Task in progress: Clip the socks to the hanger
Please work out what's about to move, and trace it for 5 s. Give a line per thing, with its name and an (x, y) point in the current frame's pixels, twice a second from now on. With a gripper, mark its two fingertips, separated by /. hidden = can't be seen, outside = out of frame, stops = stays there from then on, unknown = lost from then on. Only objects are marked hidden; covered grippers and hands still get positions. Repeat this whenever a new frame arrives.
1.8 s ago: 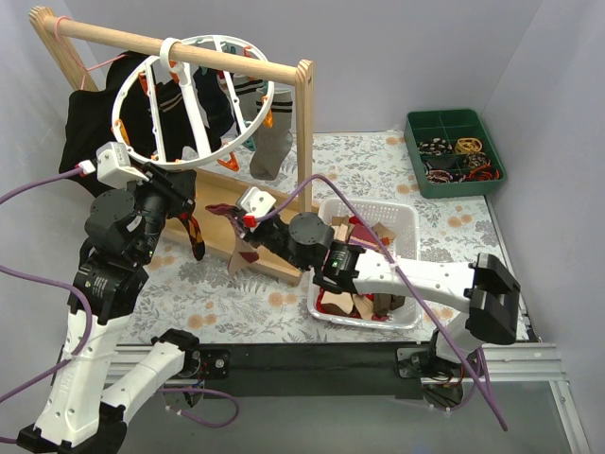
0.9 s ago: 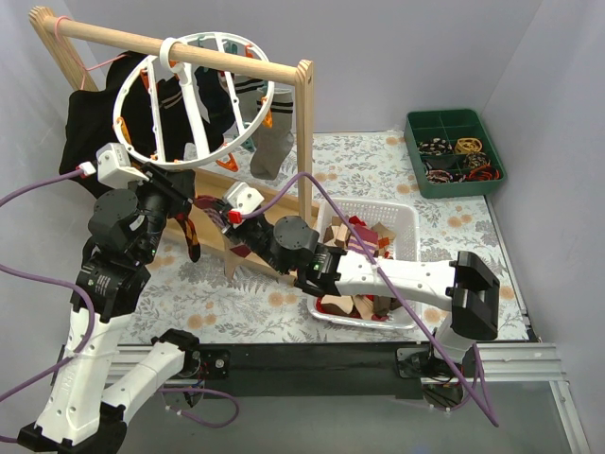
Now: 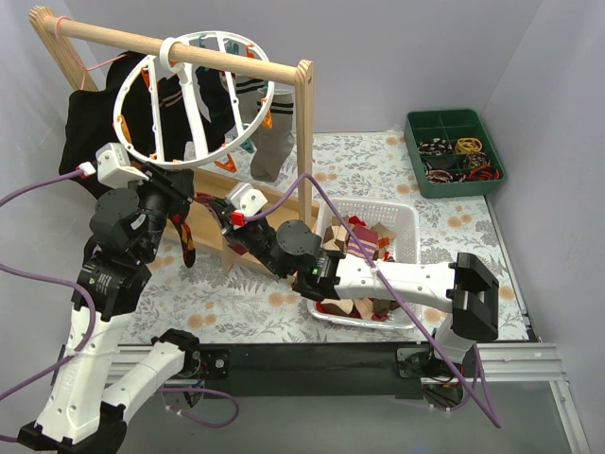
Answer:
maroon and beige striped sock: (226, 234) (224, 234) (221, 235) (204, 225) (199, 217) (199, 218) (198, 218) (204, 218) (194, 219) (188, 216) (186, 219)
round white clip hanger: (194, 99) (194, 99) (194, 99) (191, 105) (188, 111) (188, 109) (189, 107) (187, 102) (184, 99) (188, 96) (190, 96)
robot's left gripper: (182, 174)/(190, 170) (181, 174)/(190, 169) (182, 175)/(190, 170) (167, 185)/(194, 169) (165, 192)/(193, 180) (204, 183)/(227, 179) (196, 165)/(216, 158) (203, 167)/(218, 160) (185, 171)/(198, 164) (179, 171)/(191, 165) (179, 170)/(190, 165)
robot's right gripper: (209, 197)/(209, 197) (206, 200)/(206, 200) (199, 195)/(199, 195) (192, 201)/(200, 193) (237, 225)/(262, 200) (271, 252)/(294, 230) (276, 253)/(299, 231) (273, 257)/(295, 235) (263, 214)/(284, 192) (211, 197)/(228, 172) (198, 181)/(215, 158)

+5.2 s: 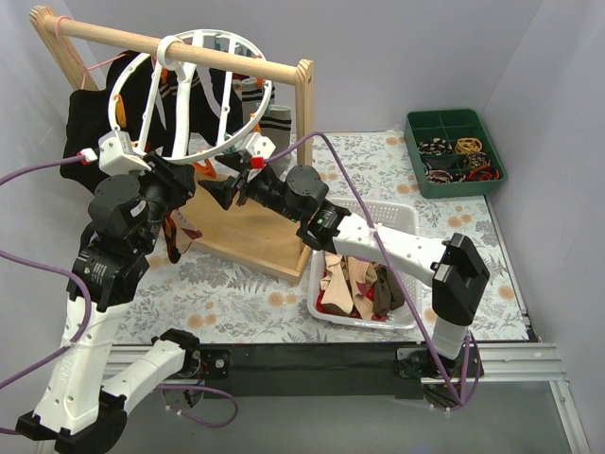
maroon and beige striped sock: (183, 222) (190, 210) (182, 218) stops
robot's left gripper: (179, 170)/(190, 164) (178, 170)/(190, 164) (172, 173)/(198, 160) (183, 162)/(209, 152) (188, 163)/(206, 157) (192, 163)/(205, 160) stops
robot's right gripper: (200, 178)/(215, 157) (202, 172)/(202, 172) (200, 169)/(201, 168) (199, 172)/(200, 171) (201, 172)/(201, 171) (201, 172)/(201, 171) (225, 209)/(234, 192) (316, 215)/(336, 202) (360, 228)/(378, 223) (359, 239)/(373, 236) (364, 236)/(365, 236)

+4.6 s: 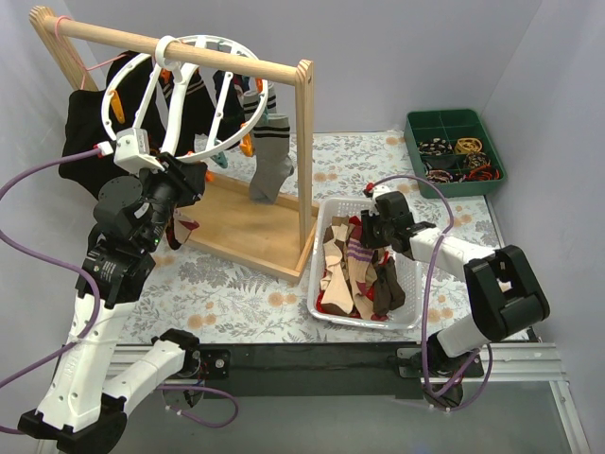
maroon and beige striped sock: (361, 265) (362, 263) (362, 264) (360, 276) (358, 287) (358, 286) (358, 285) (364, 279) (365, 283) (365, 277) (366, 254)
robot's right gripper: (361, 240)/(367, 239) (365, 231)/(365, 231) (363, 217)/(363, 217) (354, 261)/(359, 257) (343, 269)/(354, 261) (347, 274)/(357, 265) (349, 267)/(350, 267) (358, 241)/(358, 241) (369, 267)/(375, 264) (363, 270)/(365, 269) (367, 212)/(367, 212)

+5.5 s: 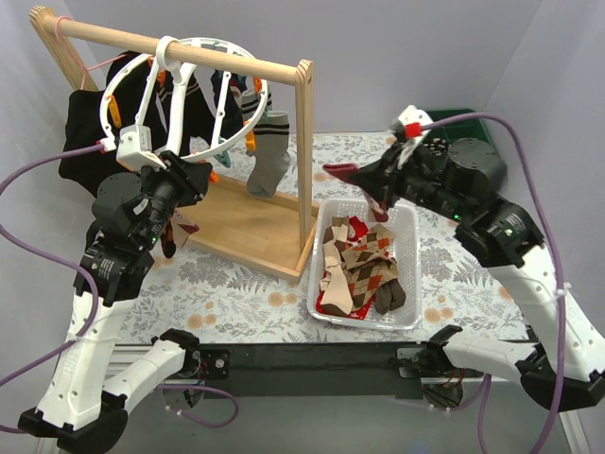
maroon and beige striped sock: (364, 189) (285, 250) (256, 216) (251, 211) (253, 208) (248, 215) (248, 215) (246, 216) (247, 213) stops
robot's right gripper: (348, 175)/(348, 175) (266, 212)/(266, 212) (249, 193)/(249, 193) (242, 183)/(242, 183) (242, 185)/(242, 185) (241, 188)/(241, 188) (240, 188)/(240, 188) (236, 191)/(236, 191) (237, 189)/(237, 189) stops

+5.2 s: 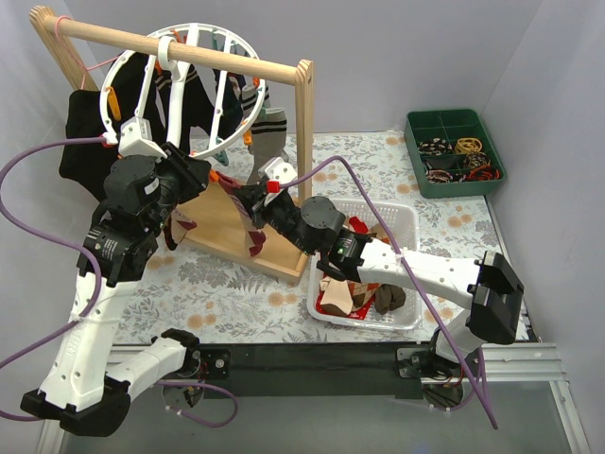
maroon and beige striped sock: (245, 210) (244, 211) (244, 211) (243, 211) (244, 211) (243, 212) (242, 214) (240, 214) (243, 209) (241, 213) (212, 204)
robot's left gripper: (198, 166)/(206, 162) (198, 166)/(206, 162) (198, 166)/(206, 162) (198, 166)/(205, 161) (197, 166)/(205, 161) (197, 166)/(205, 161) (200, 166)/(207, 161) (201, 166)/(208, 161) (201, 166)/(208, 161) (200, 166)/(209, 161) (182, 173)/(207, 159)
robot's right gripper: (234, 187)/(234, 187) (234, 187)/(234, 187) (234, 186)/(234, 186) (234, 187)/(234, 187) (234, 187)/(234, 187) (234, 189)/(234, 189) (233, 188)/(233, 188) (229, 185)/(229, 185) (229, 181)/(229, 181) (222, 179)/(222, 179) (224, 194)/(240, 179)

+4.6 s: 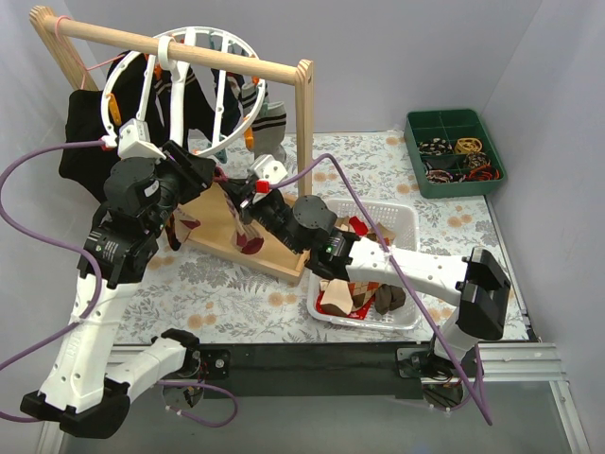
maroon and beige striped sock: (240, 214) (205, 202) (216, 213) (198, 216) (205, 214) (198, 214) (197, 213) (198, 215) (199, 215) (203, 214) (197, 216)
robot's left gripper: (197, 168)/(211, 160) (180, 174)/(206, 160) (179, 178)/(205, 171) (218, 169)/(242, 162) (198, 173)/(225, 166) (200, 158)/(221, 154) (202, 152)/(212, 151) (204, 156)/(213, 154) (207, 163)/(216, 161) stops
robot's right gripper: (221, 179)/(221, 179) (228, 196)/(246, 179) (284, 227)/(304, 207) (305, 240)/(325, 221) (303, 245)/(322, 226) (297, 251)/(314, 231) (297, 254)/(314, 233) (298, 254)/(315, 235) (350, 251)/(370, 240) (341, 267)/(356, 256) (335, 253)/(349, 244)

